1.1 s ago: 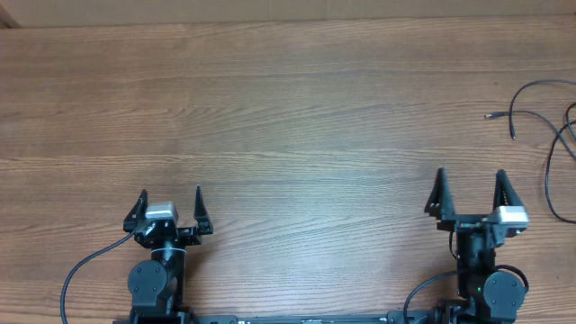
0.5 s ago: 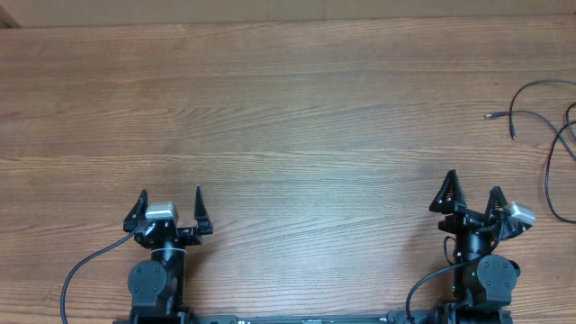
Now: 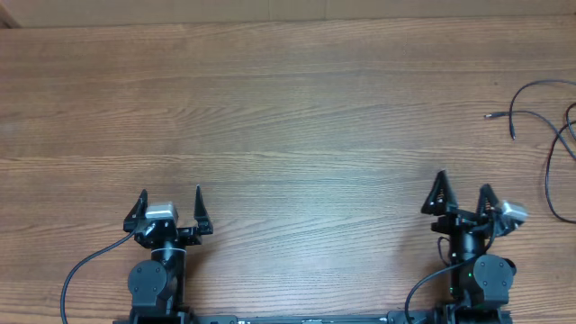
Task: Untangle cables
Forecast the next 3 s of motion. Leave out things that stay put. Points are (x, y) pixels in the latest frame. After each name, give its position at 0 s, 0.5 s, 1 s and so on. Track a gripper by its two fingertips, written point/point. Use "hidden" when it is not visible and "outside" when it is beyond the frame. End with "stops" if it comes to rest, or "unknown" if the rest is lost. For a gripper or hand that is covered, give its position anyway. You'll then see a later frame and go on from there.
robot's right gripper: (442, 175)/(486, 185) (436, 176)/(481, 184) (436, 176)/(481, 184) (433, 177)/(480, 183) (424, 179)/(474, 180) stops

